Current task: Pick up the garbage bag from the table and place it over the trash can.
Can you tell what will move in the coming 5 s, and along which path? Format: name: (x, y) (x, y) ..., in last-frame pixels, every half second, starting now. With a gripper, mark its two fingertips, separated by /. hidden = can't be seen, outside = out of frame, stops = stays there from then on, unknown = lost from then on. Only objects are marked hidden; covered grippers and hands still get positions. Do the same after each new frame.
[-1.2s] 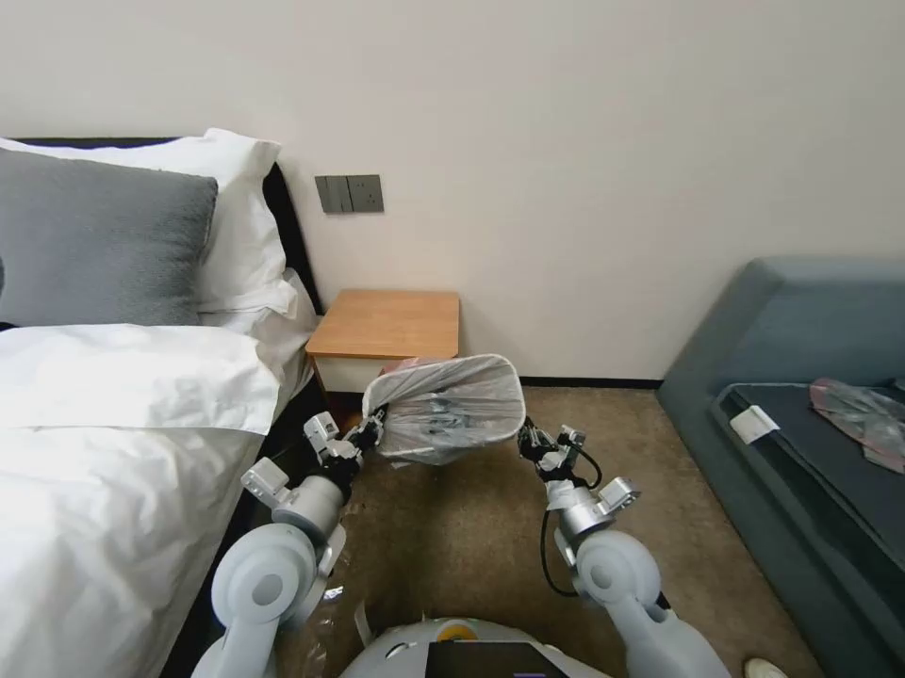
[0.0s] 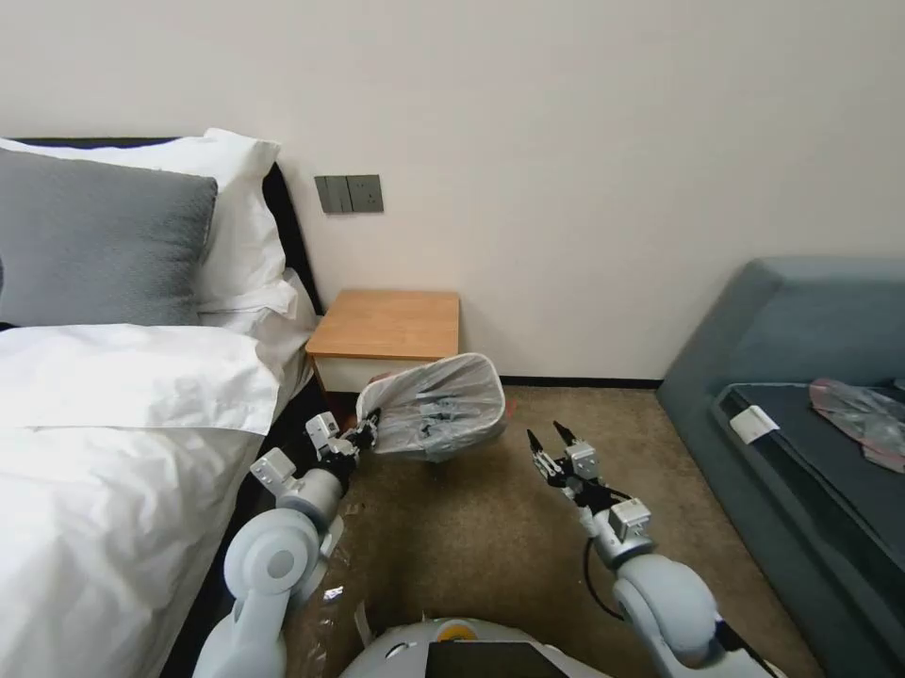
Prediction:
small trash can: (431, 408) (425, 426) (426, 435) (431, 437) (436, 439) (441, 440) (441, 438) (442, 442) (446, 465) (450, 487) (453, 507)
translucent garbage bag: (433, 407) (426, 423) (426, 431) (431, 435) (436, 437) (440, 439) (441, 436) (442, 441) (447, 463) (451, 484) (453, 502)
robot's left gripper: (377, 410)/(378, 409) (372, 416)/(373, 415) (376, 417)/(377, 416) (380, 412)/(381, 412) (384, 410)/(385, 410) (390, 410)/(391, 410) (385, 407)/(386, 407) (387, 416)/(388, 416) (398, 439)/(399, 439) (397, 470)/(398, 470) (402, 488)/(403, 487)
robot's right gripper: (555, 425)/(529, 433) (545, 373)/(495, 411) (476, 402)/(463, 423) (447, 429)/(447, 429) (431, 436)/(431, 436) (414, 438)/(414, 438) (423, 438)/(423, 438) (463, 425)/(463, 426) (495, 384)/(486, 389) (524, 370)/(491, 379) (521, 369)/(477, 383)

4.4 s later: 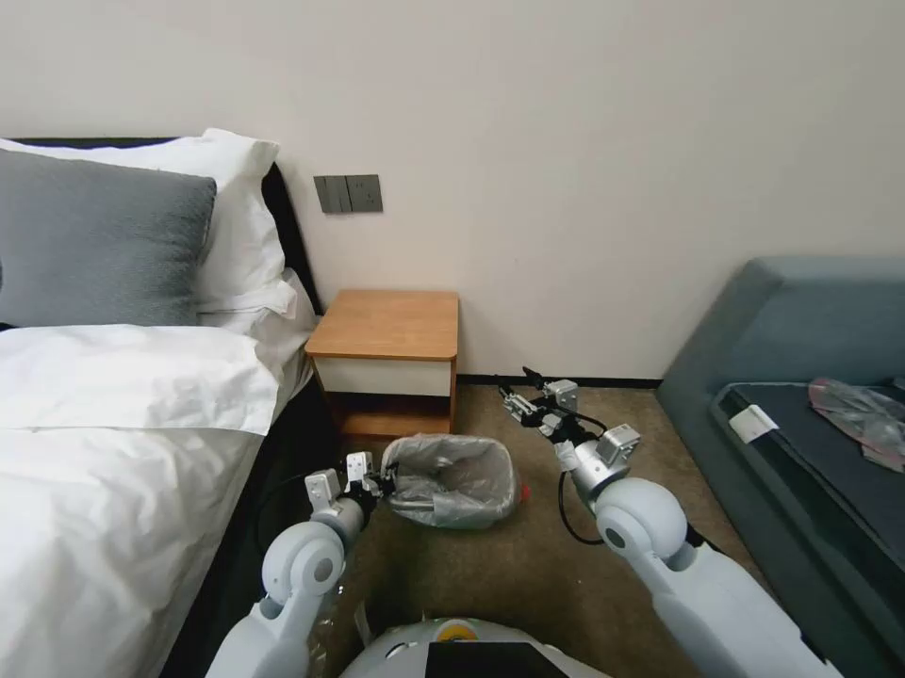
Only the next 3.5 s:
small trash can: (450, 483) (452, 503) (454, 516) stops
translucent garbage bag: (451, 480) (453, 499) (454, 511) stops
robot's left gripper: (396, 463)/(397, 463) (401, 487)/(403, 486) (403, 495)/(404, 494) (395, 495)/(412, 491) (379, 494)/(418, 486) (354, 469)/(397, 467) (332, 440)/(376, 439) (330, 441)/(374, 439)
robot's right gripper: (524, 370)/(496, 378) (523, 370)/(479, 383) (516, 368)/(472, 384) (513, 369)/(470, 384) (512, 373)/(469, 387) (526, 382)/(482, 391) (555, 430)/(507, 433) (554, 430)/(506, 433)

